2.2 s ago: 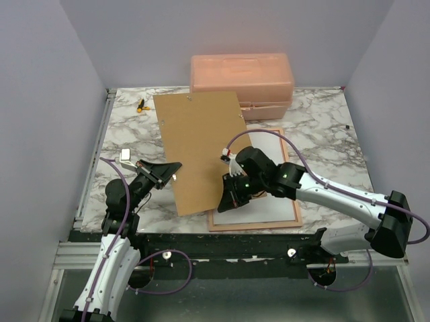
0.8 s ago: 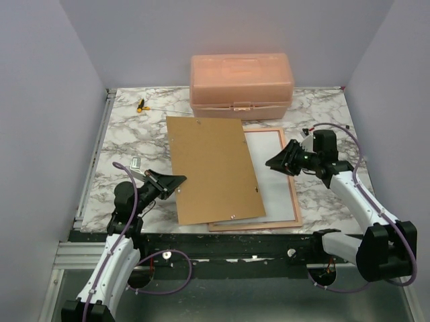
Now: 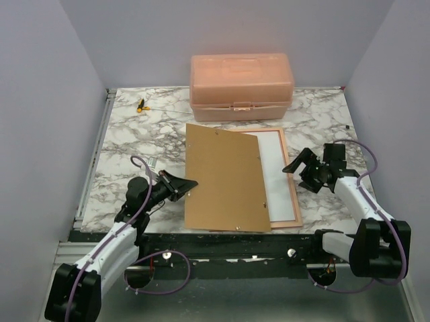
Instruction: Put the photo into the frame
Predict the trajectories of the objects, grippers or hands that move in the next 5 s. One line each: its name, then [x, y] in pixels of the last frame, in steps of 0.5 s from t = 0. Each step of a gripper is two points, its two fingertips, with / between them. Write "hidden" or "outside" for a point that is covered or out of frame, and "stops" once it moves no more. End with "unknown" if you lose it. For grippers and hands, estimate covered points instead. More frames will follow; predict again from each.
brown backing board: [225, 178] [231, 180] [235, 177] [239, 174] [240, 171] [237, 169] [235, 166] [236, 167] [238, 169] stops
wooden picture frame: [250, 178] [244, 177] [241, 176] [239, 174] stops
white photo sheet: [250, 176] [244, 176] [241, 175] [239, 174] stops
robot's left gripper: [196, 181]/[196, 181] [202, 182]/[203, 181] [206, 173]/[206, 173] [212, 170]/[212, 170] [212, 170]/[212, 169] [208, 167]/[208, 167] [207, 164]/[207, 164] [208, 165]/[208, 165] [211, 168]/[211, 168] [210, 173]/[211, 171] [206, 177]/[216, 172]
robot's right gripper: [285, 170]/[300, 184] [277, 173]/[288, 187] [273, 173]/[284, 186] stops

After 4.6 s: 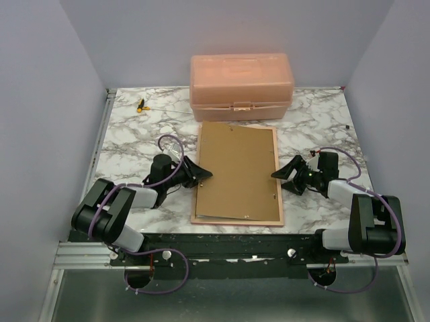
brown backing board: [238, 172] [237, 172] [237, 173] [236, 173] [236, 173] [228, 176] [225, 181] stops
wooden picture frame: [237, 174] [237, 173] [236, 173] [236, 173] [236, 173] [228, 176] [225, 181] stops
robot's left gripper: [208, 176]/[211, 173] [206, 178]/[217, 173] [195, 179]/[213, 177] [187, 181]/[207, 178] [192, 190]/[208, 184] [187, 201]/[201, 197] [176, 201]/[195, 197] [182, 201]/[199, 198] [182, 200]/[198, 199] [182, 200]/[191, 200] [184, 200]/[185, 200]
robot's right gripper: [273, 175]/[282, 186] [273, 175]/[281, 186] [272, 175]/[281, 186] [272, 175]/[281, 186] [269, 173]/[280, 184] [256, 177]/[271, 184] [255, 182]/[271, 190] [255, 187]/[271, 196] stops

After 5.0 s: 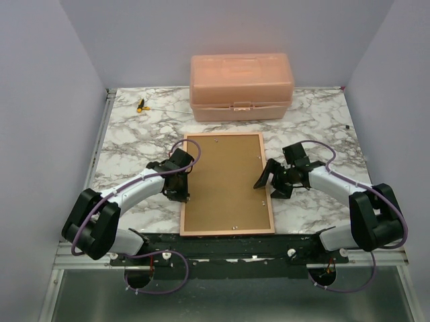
robot's left gripper: [184, 200]/[185, 200] [176, 195]/[193, 194] [174, 197]/[192, 195] [173, 197]/[192, 195] [173, 198]/[191, 196] [173, 198]/[191, 196] [173, 199]/[191, 197] [172, 199]/[190, 197] [164, 194]/[181, 189] [176, 198]/[190, 192] [179, 207]/[194, 201]
robot's right gripper: [256, 189]/[272, 198] [254, 190]/[270, 198] [244, 196]/[262, 201] [245, 202]/[263, 204] [249, 204]/[261, 206] [252, 205]/[262, 206] [260, 207]/[261, 207] [253, 205]/[269, 205] [252, 198]/[272, 201] [246, 193]/[263, 199] [253, 201]/[272, 208]

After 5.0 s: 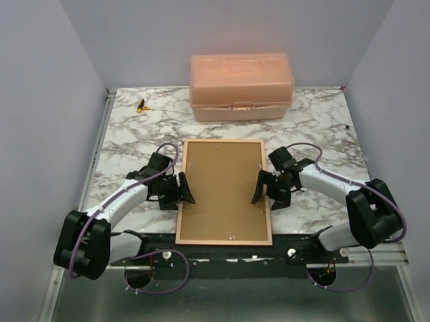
brown backing board: [224, 190] [224, 190] [224, 190] [224, 190] [225, 190] [226, 189] [226, 189] [229, 190] [235, 193] stops
wooden picture frame: [224, 190] [224, 190] [224, 190] [224, 190] [225, 190] [226, 189] [226, 189] [229, 190] [235, 193] stops
robot's left gripper: [178, 207]/[194, 201] [173, 199]/[190, 194] [172, 202]/[189, 196] [172, 203]/[189, 197] [173, 203]/[190, 197] [173, 200]/[190, 195] [175, 193]/[192, 187] [186, 197]/[201, 192] [190, 198]/[207, 194] [186, 173]/[202, 169] [189, 169]/[201, 167]
robot's right gripper: [253, 201]/[272, 208] [254, 178]/[273, 184] [256, 161]/[273, 165] [259, 164]/[274, 166] [266, 165]/[268, 165] [265, 163]/[270, 163] [258, 158]/[273, 162] [259, 171]/[274, 177] [263, 174]/[280, 180] stops

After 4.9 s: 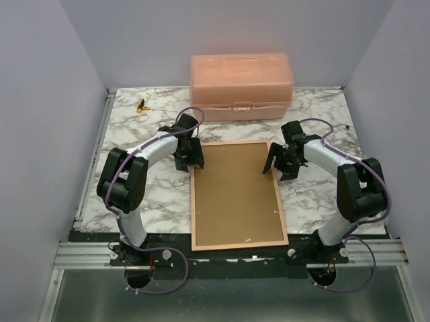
robot's left gripper: [189, 171]/[202, 167] [191, 168]/[198, 166] [194, 165]/[195, 165] [187, 166]/[200, 163] [184, 178]/[197, 173] [184, 182]/[191, 179] stops
robot's right gripper: [265, 172]/[281, 179] [265, 173]/[281, 179] [265, 173]/[282, 179] [265, 172]/[282, 179] [263, 162]/[280, 168] [226, 158]/[241, 161] [197, 161]/[208, 165] [189, 165]/[198, 168] [191, 167]/[197, 169] [188, 166]/[198, 168] [187, 165]/[198, 167]

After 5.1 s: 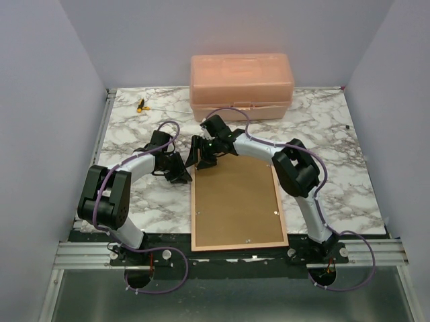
brown backing board: [236, 193] [236, 193] [236, 194] [236, 194] [236, 195] [236, 195] [237, 195] [235, 192] [229, 186] [222, 180] [221, 179]
wooden picture frame: [236, 193] [236, 193] [236, 194] [236, 194] [236, 195] [236, 195] [237, 195] [235, 192] [229, 186] [222, 180] [221, 179]
robot's left gripper: [187, 181]/[191, 179] [188, 181]/[191, 179] [188, 181]/[192, 179] [189, 181]/[192, 179] [189, 181]/[192, 179] [184, 185]/[194, 180] [194, 187]/[199, 185] [195, 185]/[196, 184] [176, 185]/[177, 184] [178, 186]/[181, 181] [163, 165]/[176, 153]
robot's right gripper: [187, 165]/[199, 167] [187, 161]/[199, 162] [188, 166]/[197, 167] [192, 168]/[197, 168] [195, 169]/[195, 169] [192, 167]/[204, 170] [235, 151]/[246, 158] [239, 154]/[253, 162] [244, 155]/[261, 165] [260, 175]/[280, 185] [267, 208]/[284, 218]

